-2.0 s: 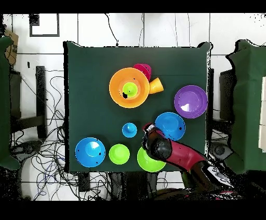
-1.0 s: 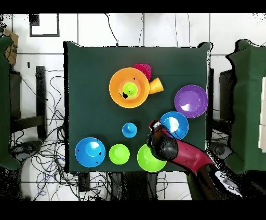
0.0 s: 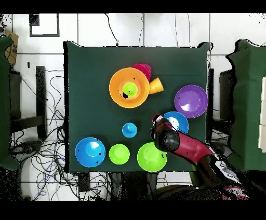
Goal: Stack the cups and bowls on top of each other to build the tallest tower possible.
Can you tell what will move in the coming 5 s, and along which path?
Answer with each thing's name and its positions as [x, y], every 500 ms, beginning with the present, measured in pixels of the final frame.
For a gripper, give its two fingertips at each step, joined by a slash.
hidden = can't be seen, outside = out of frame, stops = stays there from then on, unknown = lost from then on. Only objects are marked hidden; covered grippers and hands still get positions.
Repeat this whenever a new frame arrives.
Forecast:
blue bowl: [175, 125] [175, 125] [175, 126] [177, 127] [181, 132] [192, 139] [191, 135] [185, 119] [181, 104] [171, 96] [163, 94]
gripper: [159, 115]/[164, 121] [159, 115]/[164, 121] [162, 117]/[163, 119] [163, 117]/[165, 118] [173, 120]/[173, 120] [180, 123]/[180, 123] [179, 118]/[179, 118] [177, 103]/[177, 103] [178, 86]/[178, 86] [167, 78]/[167, 78] [150, 80]/[150, 80]

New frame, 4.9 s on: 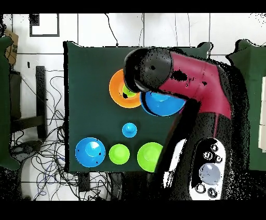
blue bowl: [163, 94] [161, 95] [161, 95] [159, 99] [156, 102] [154, 92] [148, 82] [141, 80] [136, 80] [133, 80] [131, 81]
gripper: [155, 79]/[155, 79] [150, 81]/[150, 81] [155, 85]/[155, 85] [154, 90]/[154, 90] [150, 92]/[150, 92] [150, 81]/[150, 81] [144, 64]/[144, 64] [136, 63]/[136, 63] [132, 64]/[132, 64] [128, 64]/[128, 64] [128, 65]/[128, 65]

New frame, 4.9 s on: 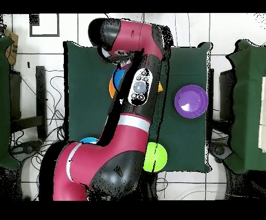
blue bowl: [130, 81] [131, 83] [133, 85] [135, 86] [134, 86] [133, 86] [129, 86] [128, 86] [129, 87] [130, 88] [131, 89]
gripper: [128, 65]/[128, 65] [129, 68]/[129, 68] [131, 73]/[131, 73] [131, 73]/[131, 73] [131, 72]/[131, 72] [130, 72]/[130, 72] [126, 72]/[126, 72] [125, 72]/[125, 72] [127, 74]/[127, 74] [128, 76]/[128, 76] [128, 76]/[128, 76]

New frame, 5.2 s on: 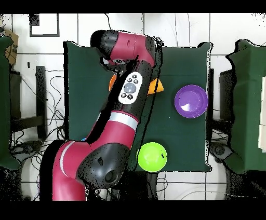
gripper: [129, 76]/[129, 76] [129, 76]/[129, 76] [128, 75]/[129, 77] [128, 73]/[130, 80] [130, 75]/[131, 83] [131, 72]/[132, 80] [134, 66]/[135, 75] [142, 59]/[142, 70] [172, 65]/[170, 78] [195, 77]/[193, 89] [205, 84]/[203, 96]

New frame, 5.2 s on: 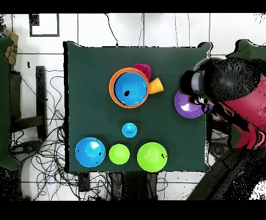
gripper: [205, 84]/[203, 96] [206, 86]/[203, 98] [206, 87]/[204, 98] [207, 89]/[205, 99] [207, 97]/[205, 107] [196, 108]/[194, 118] [184, 110]/[183, 119] [176, 108]/[175, 117] [163, 107]/[163, 116] [154, 106]/[154, 115] [146, 104]/[147, 113]

